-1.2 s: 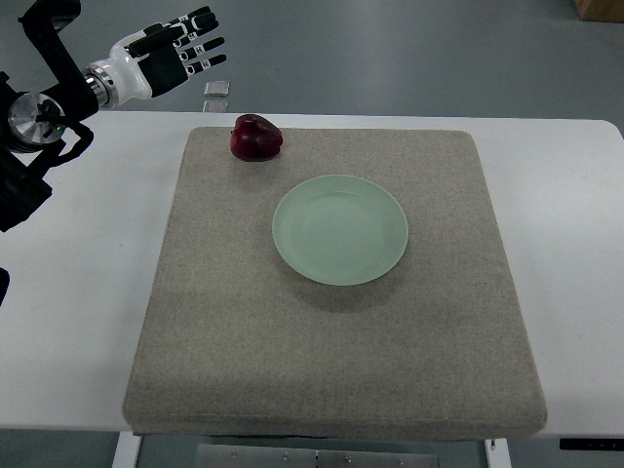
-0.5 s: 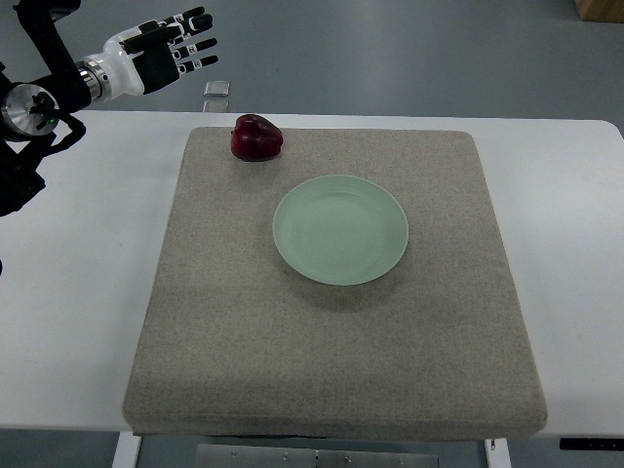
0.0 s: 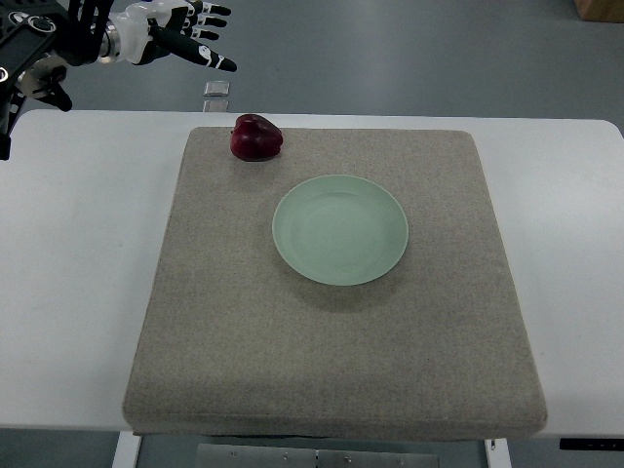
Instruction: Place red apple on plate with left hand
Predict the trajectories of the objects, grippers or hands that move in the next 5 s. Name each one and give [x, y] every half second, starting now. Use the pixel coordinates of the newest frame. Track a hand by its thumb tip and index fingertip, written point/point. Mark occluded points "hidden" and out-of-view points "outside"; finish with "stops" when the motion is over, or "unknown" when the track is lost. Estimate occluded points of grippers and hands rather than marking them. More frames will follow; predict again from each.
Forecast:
red apple: [256, 137] [256, 137] [256, 137] [256, 137] [258, 138] [266, 141] [295, 171] [325, 201] [338, 217] [337, 223] [342, 220]
black and white robot hand: [235, 67]/[230, 12] [245, 116]/[267, 59] [248, 145]/[280, 88] [247, 161]/[277, 104] [249, 172]/[276, 117] [261, 168]/[281, 125] [286, 197]/[316, 157] [310, 227]/[350, 189] [328, 226]/[373, 175] [339, 197]/[386, 120] [287, 97]/[293, 30]

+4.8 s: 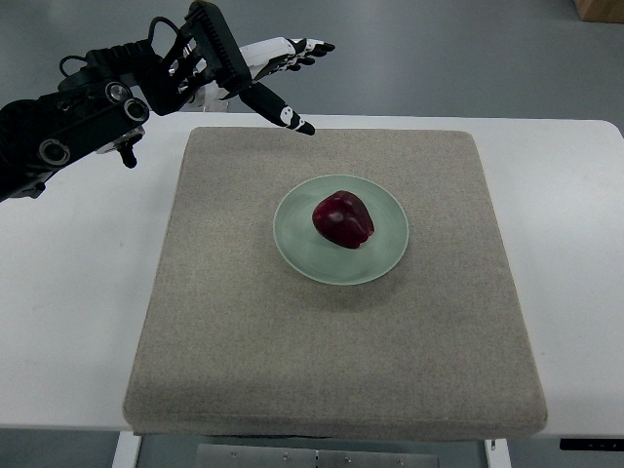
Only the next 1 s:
black and white robot hand: [313, 132]/[333, 47] [248, 45]/[231, 5] [188, 28]/[181, 11]

